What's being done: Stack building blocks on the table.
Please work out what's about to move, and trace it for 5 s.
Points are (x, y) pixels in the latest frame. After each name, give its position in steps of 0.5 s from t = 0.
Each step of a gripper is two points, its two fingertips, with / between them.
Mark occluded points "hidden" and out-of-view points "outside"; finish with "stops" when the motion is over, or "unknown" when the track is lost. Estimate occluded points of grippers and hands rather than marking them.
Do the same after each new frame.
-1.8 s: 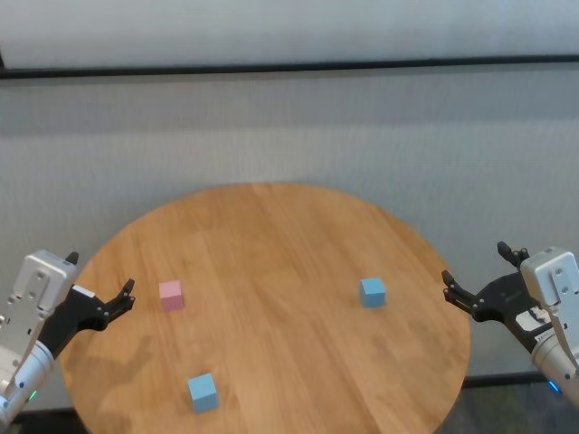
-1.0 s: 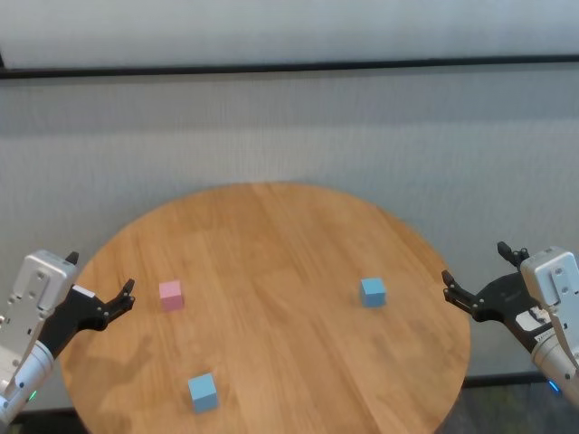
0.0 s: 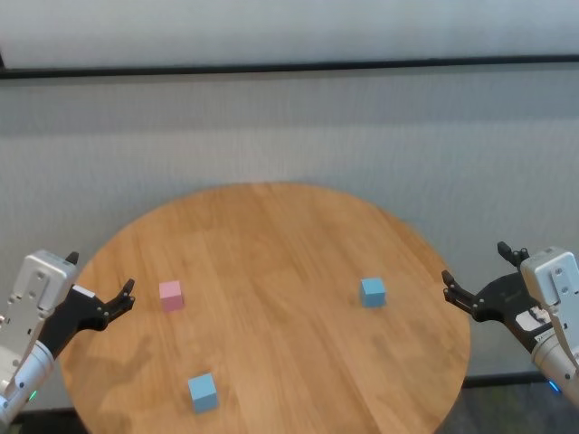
light blue cube: (203, 393) (203, 393) (203, 393) (203, 393) (203, 393) (203, 393) (203, 393) (203, 393) (203, 393) (203, 388) (204, 380)
robot's left gripper: (75, 248)/(127, 274) (89, 263)/(137, 293) (126, 293)/(164, 335) (161, 319)/(189, 368) (179, 339)/(200, 391) (190, 352)/(208, 403) (198, 355)/(215, 405) (200, 358)/(217, 406) (200, 361)/(216, 406) (203, 365)/(216, 401) (204, 370)/(213, 392)

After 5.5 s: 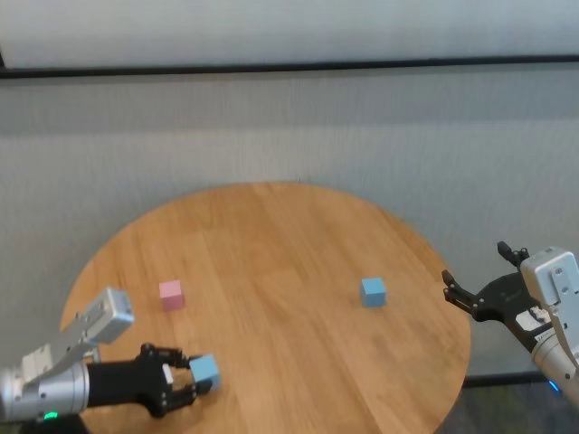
light blue cube: (205, 373) (236, 350) (256, 342) (266, 347) stops
robot's left gripper: (212, 356)/(219, 375) (239, 334)/(245, 353) (259, 327)/(265, 345) (268, 331)/(273, 349) (268, 328)/(276, 353) (261, 305)/(275, 344) (203, 252)/(234, 289) (132, 229)/(176, 257) (127, 229)/(171, 257) (133, 230)/(176, 258) (136, 230)/(178, 259)
robot's right gripper: (445, 273)/(495, 248) (445, 273)/(495, 248) (445, 273)/(495, 248) (445, 273)/(495, 248) (445, 273)/(495, 248) (445, 273)/(495, 248) (445, 273)/(495, 248) (443, 274)/(492, 248) (431, 286)/(480, 265) (405, 312)/(454, 300) (379, 313)/(430, 305)

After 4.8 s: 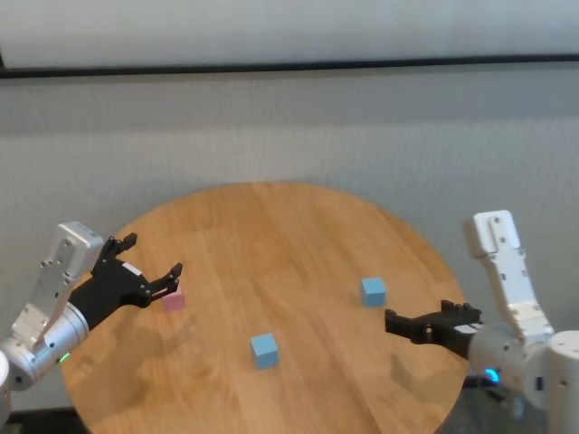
robot's right gripper: (389, 315)/(440, 307) (369, 307)/(420, 300) (360, 299)/(409, 292) (354, 295)/(403, 290) (352, 292)/(400, 288) (350, 289)/(398, 285) (351, 289)/(398, 285) (351, 289)/(399, 286) (355, 289)/(395, 286) (362, 289)/(388, 287) (364, 286)/(382, 284)

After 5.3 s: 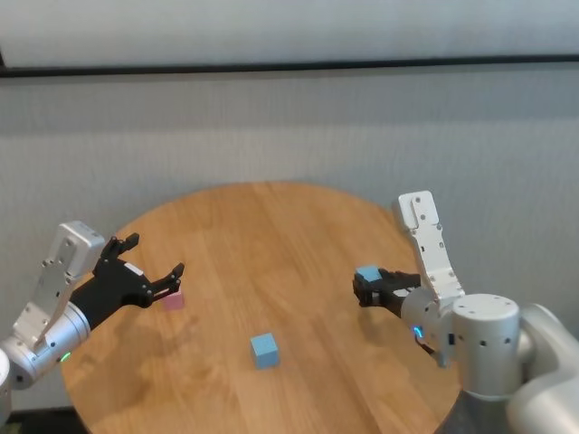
light blue cube: (369, 279) (329, 301) (293, 327) (275, 336) (270, 334) (267, 334) (264, 336) stops
robot's right gripper: (356, 281)/(373, 277) (318, 302)/(335, 294) (282, 333)/(298, 322) (264, 343)/(280, 332) (259, 341)/(274, 330) (256, 341)/(271, 330) (253, 342)/(268, 331) (251, 341)/(267, 330) (248, 343)/(269, 328) (246, 328)/(281, 305) (282, 252)/(328, 228)

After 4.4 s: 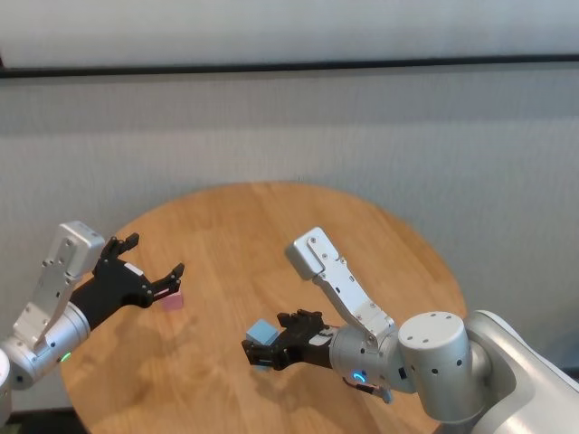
robot's left gripper: (137, 230)/(180, 259) (137, 230)/(180, 259) (137, 230)/(180, 259) (142, 231)/(185, 258) (148, 242)/(192, 262) (147, 255)/(193, 271) (148, 263)/(194, 275) (152, 268)/(198, 277) (147, 272)/(193, 281) (149, 280)/(196, 288) (149, 284)/(196, 292)
robot's right gripper: (245, 338)/(276, 317) (264, 280)/(307, 255) (327, 206)/(378, 186) (353, 194)/(405, 175) (351, 194)/(402, 176) stops

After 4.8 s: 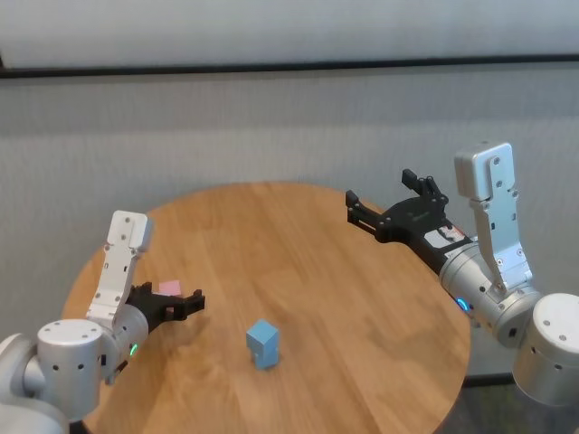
pink cube: (171, 296) (171, 296) (171, 296) (171, 296) (175, 297) (179, 298) (179, 300) (178, 303) (189, 291) (229, 289) (248, 301)
robot's left gripper: (149, 282)/(196, 290) (150, 283)/(197, 291) (154, 281)/(200, 289) (157, 282)/(202, 291) (163, 283)/(198, 290) (169, 284)/(191, 289) (184, 280)/(201, 286) (187, 282)/(203, 292) (194, 269)/(209, 283) (237, 268)/(249, 284) (262, 285)/(272, 302)

